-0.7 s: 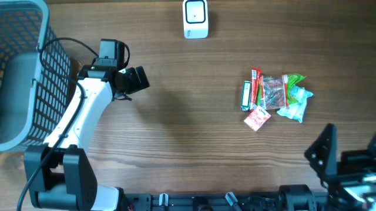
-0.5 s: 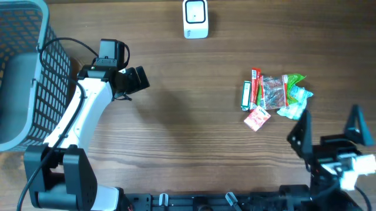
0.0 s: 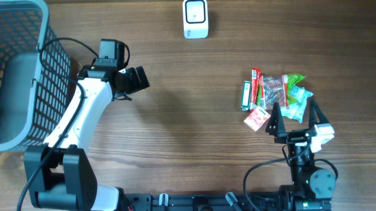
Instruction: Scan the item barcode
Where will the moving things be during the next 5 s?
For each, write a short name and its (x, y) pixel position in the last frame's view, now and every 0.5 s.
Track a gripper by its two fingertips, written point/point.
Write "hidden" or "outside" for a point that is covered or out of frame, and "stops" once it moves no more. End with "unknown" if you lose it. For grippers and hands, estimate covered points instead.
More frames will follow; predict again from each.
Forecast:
robot's left gripper: (117, 91)/(144, 81) (117, 91)/(144, 81) (117, 91)/(144, 81) (117, 91)/(144, 81) (79, 81)/(113, 71) (56, 144)/(92, 133) (44, 111)/(84, 116) (82, 105)/(112, 103) (94, 113)/(125, 110) stops
robot's right gripper: (276, 103)/(310, 100) (266, 109)/(299, 105) stops

